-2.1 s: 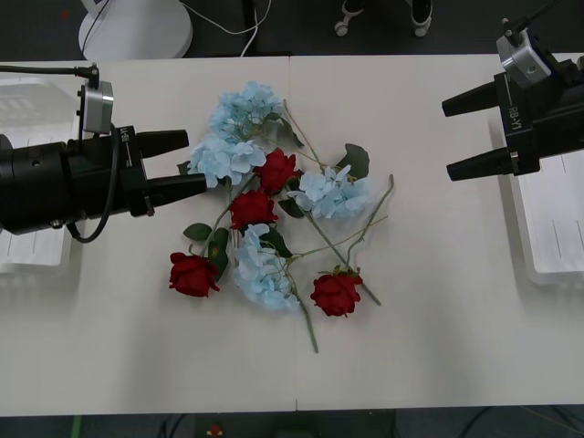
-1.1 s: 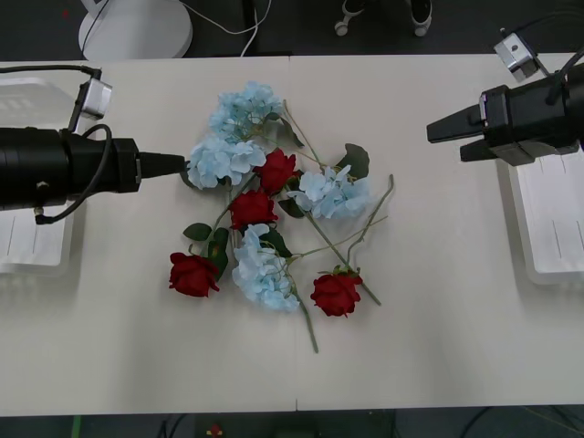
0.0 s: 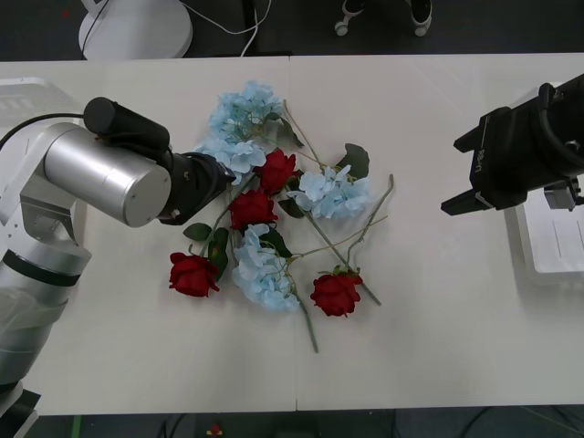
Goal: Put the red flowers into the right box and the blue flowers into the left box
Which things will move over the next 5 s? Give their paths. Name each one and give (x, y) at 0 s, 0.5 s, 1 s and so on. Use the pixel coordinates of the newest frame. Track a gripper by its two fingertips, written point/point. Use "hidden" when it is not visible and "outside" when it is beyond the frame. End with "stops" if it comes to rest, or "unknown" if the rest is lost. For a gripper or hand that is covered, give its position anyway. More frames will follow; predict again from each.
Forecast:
red rose with light green leaves: (208, 246) (208, 246) (208, 246) (206, 245) (204, 243) (214, 241) (188, 244) (141, 256) (164, 274) (178, 281) (181, 283)
red rose with bare stem: (350, 259) (350, 259) (350, 259) (350, 259) (351, 260) (354, 262) (358, 264) (368, 267) (384, 272) (435, 253) (504, 203)
blue hydrangea: (224, 178) (224, 178) (224, 178) (225, 177) (228, 175) (228, 167) (208, 161) (189, 163) (193, 162) (202, 184) (203, 188)
blue hydrangea: (330, 174) (330, 174) (330, 174) (330, 174) (330, 174) (330, 174) (330, 174) (327, 175) (318, 178) (323, 176) (326, 178)
robot's left gripper: (230, 177)/(191, 209) (257, 170)/(218, 200) (261, 173)/(223, 202) (253, 163)/(220, 193) (238, 168)/(228, 178) (235, 161)/(234, 162) (205, 162)/(203, 162) (176, 160)/(174, 160) (193, 160)/(181, 163) (216, 149)/(166, 163) (210, 209)/(160, 211)
robot's right gripper: (457, 149)/(446, 204) (431, 188)/(400, 231) (399, 200)/(366, 238) (383, 214)/(351, 249) (369, 217)/(337, 252) (375, 231)/(342, 265) (384, 233)/(350, 267) (381, 243)/(356, 271) (372, 260)/(372, 260) (411, 246)/(411, 246) (483, 198)/(484, 199)

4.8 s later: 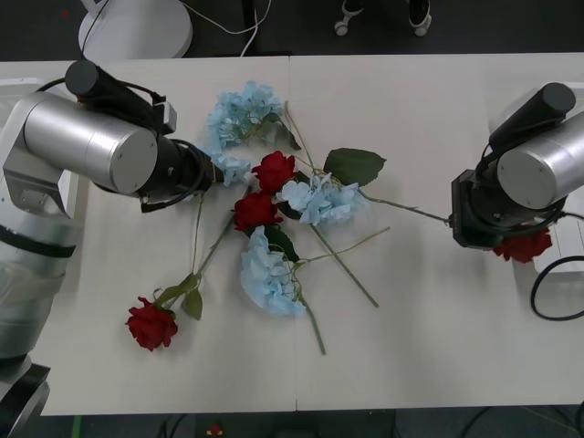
red rose with bare stem: (476, 229) (546, 164) hidden hidden (580, 141) (577, 145) hidden (576, 146) stops
blue hydrangea: (203, 188) (203, 188) (203, 188) (203, 187) (174, 167) (114, 121) (38, 87) (3, 96) (3, 133) (8, 163) (9, 169)
robot's left gripper: (218, 180)/(169, 189) (203, 206)/(155, 210) (210, 221)/(164, 219) (209, 208)/(190, 206) (195, 200)/(194, 200) (141, 154)/(140, 154) (4, 125)/(4, 125) outside outside (7, 154)/outside (41, 118)/outside
robot's right gripper: (455, 220)/(455, 220) (544, 164)/(545, 164) outside outside outside outside (513, 163)/(523, 113) (461, 249)/(438, 199) (410, 276)/(381, 233) (366, 275)/(338, 237) (341, 280)/(317, 241)

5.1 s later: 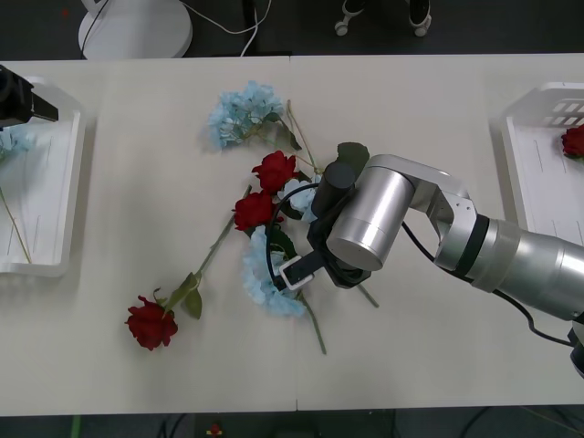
red rose with dark leaves: (305, 214) (305, 214) (305, 214) (305, 214) (304, 215) (301, 219) (292, 224) stops
blue hydrangea: (258, 124) (258, 124) (258, 124) (258, 124) (258, 124) (257, 119) (246, 101) (171, 86) (73, 82) (9, 93) hidden
blue hydrangea: (291, 268) (291, 268) (309, 245) (339, 204) (435, 131) (432, 78) (361, 69) (318, 57) (268, 45) (230, 46) (216, 48)
blue hydrangea: (325, 177) (325, 177) (325, 177) (325, 177) (323, 178) (314, 187) (301, 199) stops
robot's left gripper: (52, 114)/(5, 124) (160, 126)/(109, 141) (253, 139)/(211, 159) (289, 130)/(249, 151) (285, 138)/(253, 154) (268, 145)/(268, 145) (262, 122)/(261, 122) (189, 99)/(189, 99) (49, 89)/(48, 90) outside outside
robot's right gripper: (340, 280)/(316, 241) (335, 276)/(320, 250) (326, 268)/(326, 268) (374, 217)/(374, 216) (474, 168)/(474, 167) (455, 132)/(455, 132) (357, 120)/(357, 120) (314, 103)/(314, 103) (263, 87)/(263, 87) (223, 93)/(223, 93) (209, 99)/(209, 99)

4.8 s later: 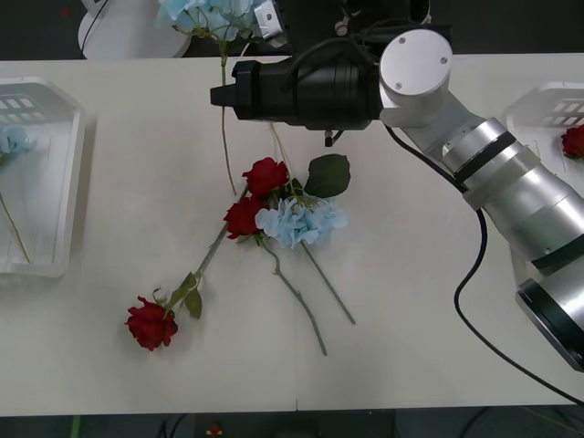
blue hydrangea: (217, 47) (215, 48) (213, 49) (210, 49) (206, 49) (203, 49) (201, 49) (199, 49) (184, 47) (160, 42) (88, 49)
robot's left gripper: outside outside outside (31, 146)/(5, 151) (116, 182)/(97, 172) (232, 174)/(202, 157) (269, 175)/(235, 161) (248, 162)/(245, 161) (246, 161)/(246, 161) (190, 155)/(190, 155) (82, 146)/(81, 146)
robot's right gripper: (211, 93)/(212, 93) (208, 99)/(209, 99) (208, 98)/(209, 98) (205, 96)/(206, 96) (198, 97)/(198, 97) (197, 96)/(197, 96) (197, 96)/(197, 96) (197, 96)/(197, 96) (191, 94)/(202, 96) (176, 88)/(215, 96) (225, 48)/(254, 97)

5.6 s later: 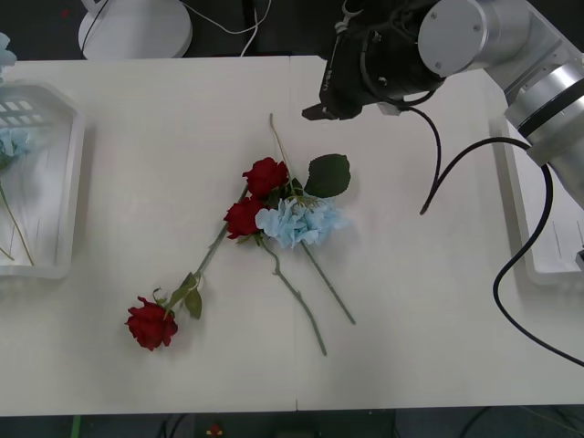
red rose with dark leaves: (292, 224) (292, 224) (292, 224) (292, 224) (292, 224) (292, 224) (292, 224) (292, 224) (302, 243) stops
blue hydrangea: (3, 57) hidden hidden (11, 126) (27, 137) stops
blue hydrangea: (303, 196) (303, 196) (303, 196) (303, 196) (304, 199) (309, 201) (315, 198) (358, 184) (391, 105) (319, 46) (265, 42)
robot's left gripper: outside outside outside outside outside (100, 190)/(51, 189) (151, 218)/(112, 191) (206, 246)/(170, 214) (213, 284)/(179, 252) (211, 249)/(177, 219) (227, 187)/(187, 164)
robot's right gripper: (317, 54)/(304, 108) (354, 107)/(327, 143) (327, 137)/(298, 169) (314, 157)/(285, 188) (312, 167)/(283, 197) (314, 176)/(291, 200) (305, 190)/(305, 191) (340, 176)/(340, 177) (399, 120)/(400, 120) (328, 59)/(328, 59) (275, 36)/(275, 36)

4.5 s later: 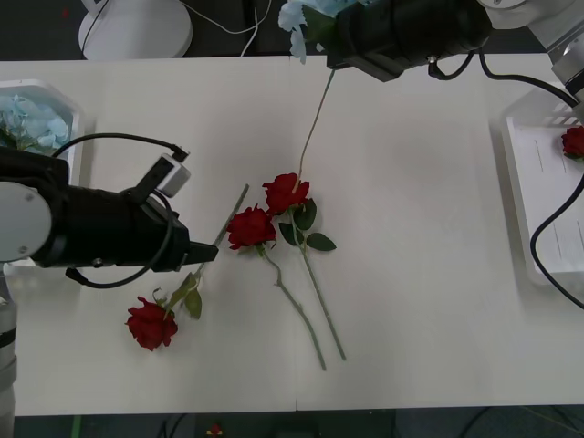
blue hydrangea: (319, 46) (265, 42) (226, 39) (218, 38) (217, 38) (211, 39) (180, 44) (114, 44) (18, 53) hidden hidden
robot's left gripper: (211, 249)/(177, 219) (227, 187)/(187, 164) (281, 177)/(238, 161) (260, 135)/(216, 124) (239, 117)/(208, 111) (228, 119)/(227, 119) (228, 120)/(228, 120) (126, 126)/(126, 126) (8, 140)/(8, 140) outside outside
robot's right gripper: (328, 59)/(328, 59) (275, 36)/(275, 36) (225, 37)/(226, 37) (223, 35)/(223, 35) (223, 32)/(223, 32) (223, 31)/(223, 31) (212, 24)/(240, 40) (207, 31)/(252, 52) (285, 144)/(326, 130) (325, 222)/(364, 195) (298, 246)/(343, 226)

